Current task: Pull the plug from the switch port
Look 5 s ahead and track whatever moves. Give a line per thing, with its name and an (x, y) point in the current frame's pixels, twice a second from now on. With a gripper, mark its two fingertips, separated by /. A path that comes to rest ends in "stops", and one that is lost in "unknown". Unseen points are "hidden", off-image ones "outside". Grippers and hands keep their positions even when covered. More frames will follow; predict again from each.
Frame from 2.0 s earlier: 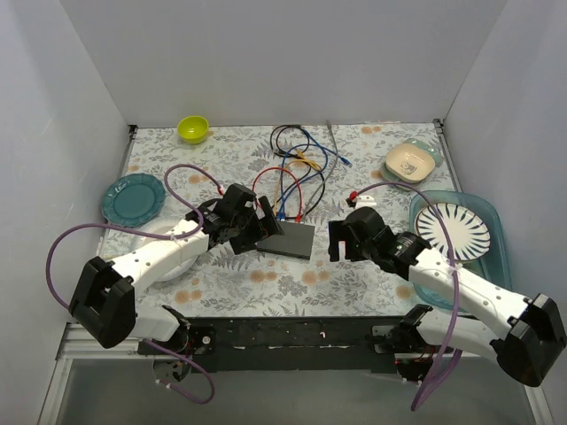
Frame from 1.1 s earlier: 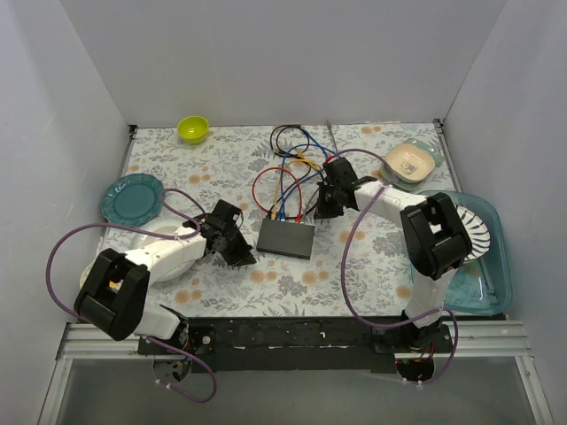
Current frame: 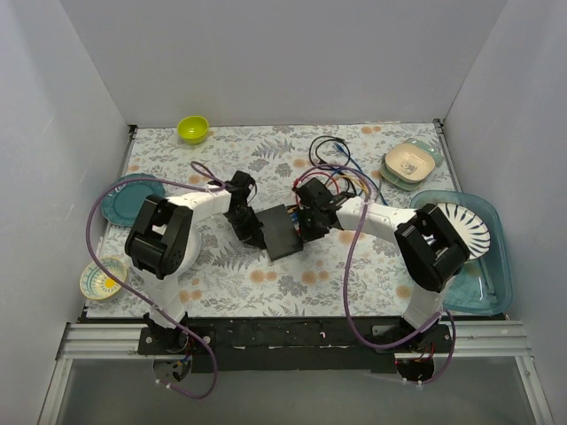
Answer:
black network switch: (279, 231) (277, 229) (279, 229) (280, 222) (288, 194) (294, 190) (294, 190) (290, 185) stops
red cable: (315, 197) (315, 199) (319, 204) (321, 215) (311, 236) (307, 232) (306, 231) (294, 224) stops
black cable: (330, 177) (330, 183) (335, 189) (342, 210) (335, 248) (330, 248) (329, 248) (322, 249) stops
yellow cable: (332, 189) (332, 189) (335, 199) (335, 226) (314, 260) (303, 256) (299, 253) (273, 238) (265, 233) stops
blue cable: (342, 184) (342, 190) (345, 198) (345, 225) (321, 264) (312, 263) (311, 262) (302, 259) stops
blue cable: (333, 183) (334, 186) (338, 198) (342, 227) (334, 273) (327, 271) (326, 271) (318, 268) stops
grey cable: (353, 202) (353, 203) (353, 209) (350, 232) (320, 277) (302, 280) (301, 279) (295, 271) (292, 266) stops
robot's left gripper: (262, 247)/(264, 246) (274, 241)/(279, 239) (285, 269)/(288, 268) (286, 257)/(290, 254) (274, 218)/(278, 215) (241, 204)/(246, 198) (261, 238)/(267, 233) (266, 231)/(271, 226) (243, 215)/(248, 209) (231, 205)/(236, 199) (232, 239)/(238, 233)
robot's right gripper: (301, 241)/(301, 241) (313, 170)/(313, 170) (320, 197)/(320, 197) (324, 231)/(324, 231) (293, 251)/(293, 251) (299, 211)/(305, 210) (340, 233)/(340, 233) (298, 237)/(298, 237) (312, 231)/(312, 231) (312, 212)/(313, 212) (295, 246)/(295, 246)

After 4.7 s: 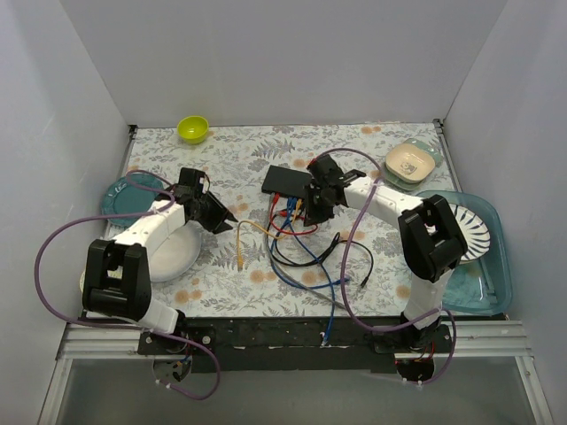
black network switch: (289, 182) (289, 182) (289, 182) (289, 182) (289, 182) (290, 186) (296, 193) (303, 197) stops
red cable: (292, 220) (292, 220) (292, 220) (292, 220) (294, 223) (302, 228) (316, 233) (325, 237) stops
black cable: (319, 250) (319, 250) (319, 250) (319, 250) (319, 250) (324, 251) (340, 253) (349, 256) stops
yellow cable: (266, 233) (266, 233) (266, 233) (265, 229) (265, 226) (269, 229) (283, 240) (296, 247) stops
blue cable: (299, 258) (299, 258) (299, 258) (299, 258) (299, 258) (303, 261) (318, 271) (327, 278) stops
blue cable: (315, 267) (315, 267) (315, 267) (315, 267) (315, 267) (321, 270) (334, 274) (343, 277) stops
grey cable: (292, 266) (292, 266) (292, 266) (292, 266) (292, 266) (297, 268) (314, 281) (327, 289) stops
robot's left gripper: (231, 227)/(237, 221) (236, 239)/(241, 232) (233, 241)/(251, 216) (246, 191)/(257, 170) (286, 180)/(294, 165) (300, 191)/(308, 178) (298, 198)/(306, 184) (298, 201)/(305, 187) (317, 217)/(327, 205) (307, 216)/(319, 203) (303, 215)/(314, 201)
robot's right gripper: (304, 224)/(305, 224) (305, 262)/(306, 262) (315, 197)/(342, 201) (305, 225)/(325, 231) (307, 232)/(312, 234) (321, 235)/(323, 236) (345, 234)/(345, 234) (359, 231)/(360, 231) (353, 231)/(354, 231) (355, 222)/(356, 222) (358, 233)/(366, 231)

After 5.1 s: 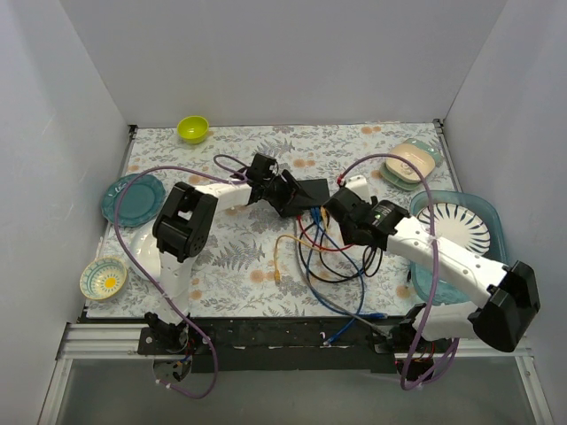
black network switch: (303, 197) (297, 193) (295, 193) (290, 189) (280, 186) (278, 185) (278, 185) (278, 185) (280, 185) (282, 199) (282, 206)
red cable: (327, 234) (325, 230) (322, 232) (310, 229) (303, 221) (301, 220) (301, 219) (303, 219) (304, 225) (300, 243) (298, 252)
black cable: (351, 257) (349, 255) (346, 254) (337, 252) (327, 247) (325, 246) (325, 246) (325, 246) (326, 246) (327, 253) (327, 257)
yellow cable: (300, 246) (296, 245) (294, 244) (284, 245) (276, 243) (274, 243) (274, 243) (274, 243) (276, 243) (277, 258) (277, 266)
blue cable: (330, 281) (323, 277) (322, 277) (318, 272) (311, 266) (309, 265) (309, 265) (309, 265) (309, 265) (312, 277) (314, 283)
blue cable: (342, 277) (336, 274) (334, 274) (328, 271) (318, 266) (316, 265) (316, 265) (316, 265) (319, 265) (326, 275) (329, 280)
grey cable: (327, 289) (319, 283) (315, 282) (309, 277) (298, 270) (295, 268) (295, 268) (295, 268) (297, 268) (301, 282) (302, 289)
robot's left gripper: (300, 213)/(311, 198) (294, 209)/(304, 195) (291, 208)/(301, 193) (285, 204)/(294, 189) (267, 202)/(277, 186) (261, 212)/(276, 201) (267, 219)/(275, 217) (273, 227)/(284, 225) (275, 228)/(278, 228) (269, 241)/(272, 241) (270, 249)/(272, 249)
robot's right gripper: (354, 233)/(373, 229) (337, 204)/(337, 204) (344, 242)/(344, 242) (320, 268)/(320, 268) (320, 209)/(320, 209) (303, 188)/(303, 188) (302, 190)/(302, 190) (306, 198)/(306, 198) (308, 197)/(308, 197) (310, 194)/(310, 194) (285, 197)/(285, 197)

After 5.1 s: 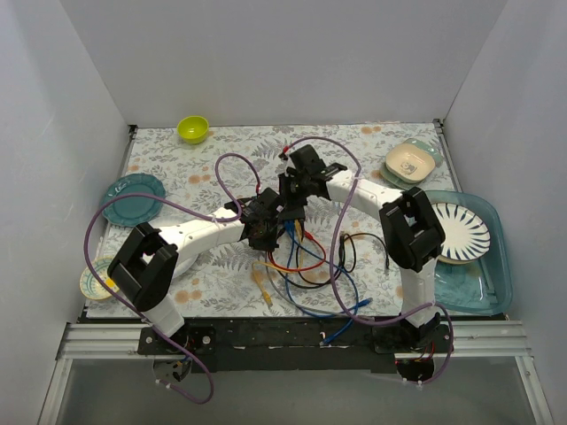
black network switch: (282, 207) (282, 207) (277, 207) (260, 234) (263, 228) (265, 223) (265, 223) (261, 224) (258, 224) (255, 225) (253, 212)
red cable: (298, 253) (297, 253) (295, 251) (297, 266) (304, 252) (308, 242) (308, 242) (305, 241) (302, 240) (299, 240) (297, 229)
yellow cable: (277, 267) (277, 267) (277, 267) (288, 269) (297, 269) (302, 268) (302, 268) (298, 267) (295, 266) (292, 266) (288, 261)
blue cable: (315, 283) (315, 283) (318, 283) (322, 289) (326, 289) (328, 289) (328, 289) (326, 289) (324, 289) (322, 289) (322, 284)
grey cable: (302, 290) (302, 290) (308, 292) (310, 302) (312, 301) (314, 299) (314, 299) (313, 299) (312, 299) (311, 298) (309, 288)
robot's left gripper: (269, 250)/(272, 250) (270, 251)/(272, 251) (268, 248)/(270, 248) (270, 263)/(273, 264) (270, 242)/(292, 242) (257, 232)/(277, 229) (272, 219)/(290, 215) (277, 219)/(293, 213) (278, 244)/(294, 237) (271, 250)/(288, 243) (276, 232)/(291, 224)
robot's right gripper: (276, 211)/(276, 211) (282, 224)/(282, 224) (275, 221)/(275, 221) (288, 203)/(288, 203) (300, 189)/(308, 189) (311, 245)/(317, 242) (317, 270)/(323, 263) (312, 295)/(317, 287) (293, 284)/(298, 277) (288, 284)/(290, 281) (315, 293)/(316, 292)

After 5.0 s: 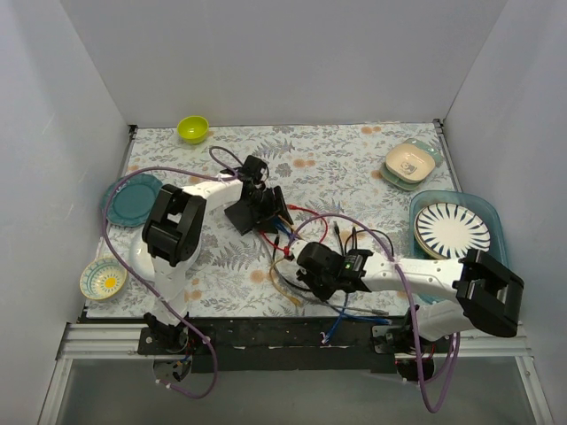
black network switch: (253, 212) (252, 195) (252, 195) (253, 193) (259, 190) (262, 194) (263, 197) (265, 203) (273, 234) (274, 243) (274, 243)
red cable: (297, 229) (291, 214) (291, 213) (291, 213) (293, 216) (294, 231) (296, 236) (297, 234) (312, 261) (315, 272) (315, 271)
black cable: (329, 258) (323, 245) (322, 245) (322, 245) (321, 246) (315, 248) (315, 251) (317, 255) (334, 274) (338, 282) (338, 282)
yellow cable: (288, 261) (284, 244) (284, 243) (284, 243) (281, 244) (270, 253) (268, 256) (271, 260) (288, 285) (292, 299) (292, 299)
blue cable: (322, 284) (312, 263) (312, 263) (312, 263) (312, 264) (308, 272) (306, 278) (310, 283) (331, 310) (333, 315) (333, 315)
blue cable: (322, 277) (315, 254) (315, 254) (315, 254) (313, 258) (301, 275) (297, 280) (301, 285) (322, 313) (329, 324) (329, 324)
grey cable: (309, 288) (300, 267) (300, 267) (300, 266) (299, 267) (295, 274) (291, 281) (296, 286) (317, 316) (320, 321) (320, 321)
robot's left gripper: (276, 232)/(291, 224) (268, 209)/(283, 200) (250, 186)/(263, 174) (221, 219)/(229, 210) (231, 215)/(237, 206) (222, 212)/(230, 203) (244, 174)/(251, 165) (264, 172)/(270, 165) (281, 222)/(288, 216) (278, 212)/(286, 204) (278, 245)/(286, 238)
robot's right gripper: (315, 293)/(316, 292) (304, 255)/(307, 252) (303, 183)/(303, 183) (296, 201)/(296, 201) (298, 232)/(298, 232) (301, 253)/(301, 253) (315, 248)/(315, 248) (322, 239)/(322, 239) (317, 237)/(317, 237) (313, 252)/(313, 252) (306, 244)/(306, 244)

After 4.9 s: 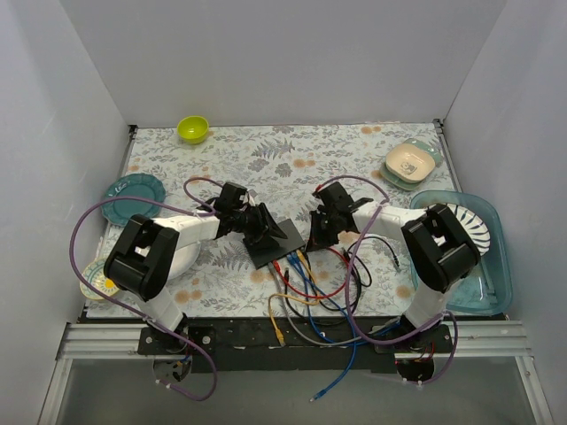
robot's right gripper: (308, 249)/(308, 249) (306, 239)/(309, 240) (304, 251)/(311, 253) (298, 246)/(302, 248) (299, 247)/(300, 248) (300, 248)/(301, 248) (303, 251)/(304, 252) (327, 247)/(328, 248) (301, 236)/(309, 236) (293, 250)/(298, 251) (292, 249)/(296, 250)

